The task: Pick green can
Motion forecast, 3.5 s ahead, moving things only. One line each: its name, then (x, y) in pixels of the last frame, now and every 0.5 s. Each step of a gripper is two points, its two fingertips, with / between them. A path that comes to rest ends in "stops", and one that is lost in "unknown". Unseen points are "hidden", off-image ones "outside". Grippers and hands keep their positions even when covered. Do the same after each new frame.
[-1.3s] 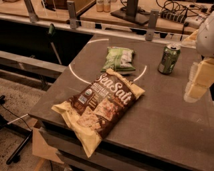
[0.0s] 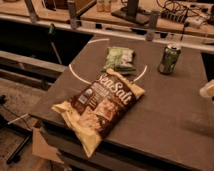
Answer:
robot gripper: (202, 93)/(213, 57) (200, 87)/(213, 55) (198, 80)/(213, 54) (189, 70)/(213, 47) (183, 65)/(213, 45) (173, 65)/(201, 45) (166, 63)/(188, 47) (161, 61)/(174, 49)

